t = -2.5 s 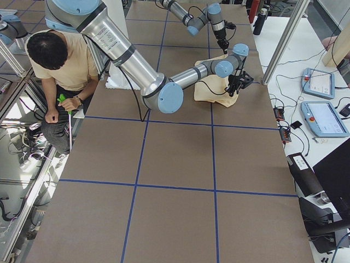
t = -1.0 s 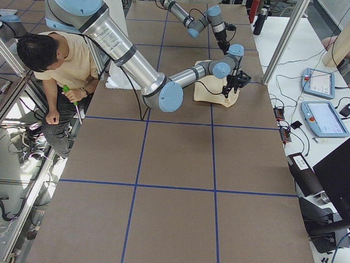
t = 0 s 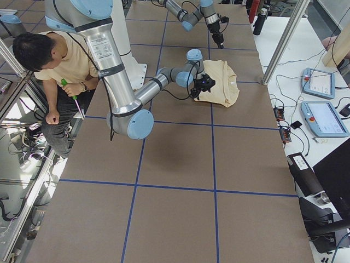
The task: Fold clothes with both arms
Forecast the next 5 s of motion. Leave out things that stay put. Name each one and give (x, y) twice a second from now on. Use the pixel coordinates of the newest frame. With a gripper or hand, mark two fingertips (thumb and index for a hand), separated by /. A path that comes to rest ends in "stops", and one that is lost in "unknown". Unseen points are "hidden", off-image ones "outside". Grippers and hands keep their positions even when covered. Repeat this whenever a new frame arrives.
pale yellow shirt: (216, 82) (216, 82) (216, 82) (216, 82) (216, 82) (216, 82) (216, 82) (216, 82) (215, 83) (206, 85) (191, 87)
robot's left gripper: (220, 49)/(222, 49) (220, 49)/(222, 49) (219, 49)/(222, 49) (219, 49)/(221, 49) (219, 49)/(221, 49) (219, 49)/(221, 49) (219, 49)/(221, 49) (219, 49)/(221, 49) (217, 48)/(218, 48) (212, 49)/(213, 49) (208, 50)/(210, 50)
robot's right gripper: (210, 92)/(200, 99) (199, 95)/(189, 101) (197, 96)/(188, 101) (199, 96)/(190, 101) (199, 96)/(190, 101) (199, 96)/(191, 101) (198, 98)/(192, 101) (196, 98)/(195, 98) (193, 93)/(193, 93) (184, 90)/(184, 90) (161, 83)/(161, 83)

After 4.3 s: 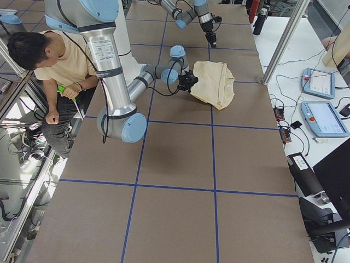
pale yellow shirt: (213, 84) (198, 86) (186, 87) (181, 87) stops
green-handled stick: (73, 100) (72, 101) (72, 101) (72, 101) (73, 101) (71, 102) (69, 104) stops
hand on the left: (57, 123)/(54, 121) (57, 123)/(54, 121) (57, 123)/(54, 121) (57, 123)/(54, 121) (57, 123)/(54, 121) (57, 123)/(54, 121) (57, 122)/(54, 121) (57, 122)/(54, 121) (55, 111)/(54, 109) (53, 91)/(56, 89) (50, 72)/(58, 69)
hand on the right: (62, 91)/(63, 95) (62, 93)/(63, 96) (62, 94)/(63, 98) (62, 94)/(63, 98) (62, 93)/(63, 97) (61, 94)/(62, 98) (58, 96)/(60, 99) stops
robot's left gripper: (213, 48)/(215, 48) (210, 49)/(211, 49) (207, 50)/(209, 51) (200, 53)/(201, 54) (190, 58)/(191, 60) (186, 62)/(187, 63) (186, 63)/(187, 65) (187, 64)/(188, 65) (187, 65)/(188, 66) (187, 66)/(187, 66) (191, 63)/(191, 63)
robot's right gripper: (190, 92)/(189, 92) (172, 86)/(172, 86) (151, 82)/(151, 82) (151, 76)/(145, 79) (168, 68)/(157, 74) (178, 72)/(167, 78) (179, 73)/(168, 79) (179, 74)/(168, 80) stops

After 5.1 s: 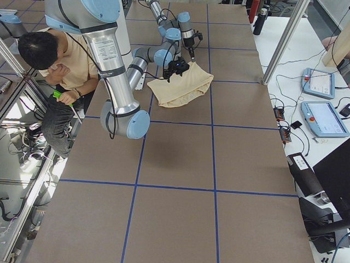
pale yellow shirt: (182, 85) (190, 81) (196, 78) stops
hand on the left: (50, 68)/(58, 65) (51, 69)/(59, 65) (52, 70)/(60, 65) (52, 70)/(60, 65) (52, 70)/(61, 65) (52, 70)/(61, 65) (52, 70)/(61, 65) (52, 72)/(60, 67) (52, 73)/(60, 70) (52, 75)/(59, 73) (51, 88)/(55, 86)
robot's left gripper: (193, 62)/(193, 62) (209, 60)/(209, 60) (224, 63)/(224, 64) (226, 58)/(227, 60) (219, 44)/(218, 46) (213, 39)/(213, 41) stops
robot's right gripper: (180, 76)/(169, 82) (181, 75)/(170, 81) (183, 73)/(172, 79) (188, 70)/(177, 76) (181, 66)/(173, 74) (170, 69)/(170, 77) (169, 74)/(171, 77) (167, 76)/(169, 79) (166, 78)/(168, 80) (166, 80)/(166, 80) (164, 81)/(164, 81)

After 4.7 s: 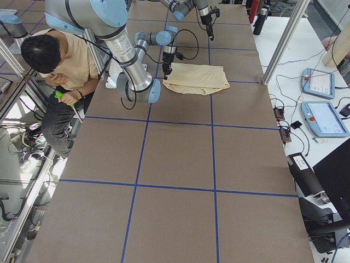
hand on the left: (52, 76)/(59, 74) (51, 95)/(53, 93) (50, 114)/(47, 113) (49, 123)/(44, 122) (49, 123)/(44, 122) (52, 111)/(49, 112) (57, 92)/(59, 96) (58, 92)/(61, 97) (60, 94)/(63, 98) (62, 95)/(65, 100) (62, 96)/(65, 101)
hand on the right: (59, 99)/(62, 102) (59, 99)/(62, 101) (59, 98)/(62, 101) (58, 96)/(62, 99) (56, 92)/(61, 94) (57, 91)/(61, 93) (59, 92)/(62, 95) (60, 93)/(63, 96) stops
robot's right gripper: (165, 80)/(166, 80) (163, 83)/(163, 83) (163, 85)/(164, 85) (165, 86)/(165, 87) (169, 80)/(168, 84) (177, 79)/(171, 83) (177, 80)/(170, 83) (175, 80)/(166, 84) (172, 81)/(162, 85) stops

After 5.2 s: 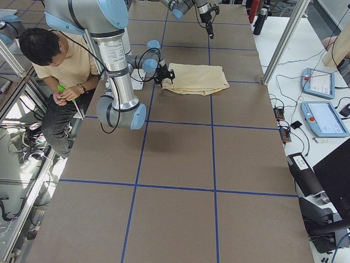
robot's left gripper: (213, 37)/(212, 39) (212, 36)/(212, 39) (212, 36)/(212, 38) (212, 36)/(212, 38) (212, 36)/(212, 38) (208, 37)/(209, 39) (193, 43)/(195, 44) (179, 52)/(182, 53) (170, 59)/(173, 60) (165, 64)/(168, 65) (164, 65)/(167, 66)
robot's right gripper: (172, 84)/(162, 87) (171, 85)/(163, 87) (167, 86)/(167, 86) (169, 84)/(169, 84) (170, 83)/(169, 83) (169, 83)/(168, 83) (166, 84)/(166, 84) stops

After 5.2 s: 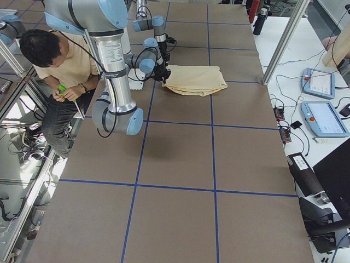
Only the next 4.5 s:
pale yellow shirt: (194, 80) (194, 80) (194, 80) (194, 80) (193, 79) (188, 78) (192, 79) (196, 79) (200, 79) (202, 79)
robot's left gripper: (164, 65)/(167, 67) (165, 66)/(168, 67) (165, 67)/(168, 68) (167, 67)/(167, 67) (165, 62)/(165, 62) (163, 54)/(163, 54) (184, 49)/(184, 49) (198, 53)/(198, 53) (208, 58)/(208, 58) (212, 60)/(212, 60)
robot's right gripper: (165, 84)/(165, 84) (165, 84)/(165, 84) (165, 84)/(165, 84) (165, 84)/(165, 84) (164, 82)/(164, 82) (163, 75)/(162, 75) (181, 74)/(181, 74) (198, 75)/(197, 75) (208, 79)/(207, 79) (214, 82)/(212, 82)

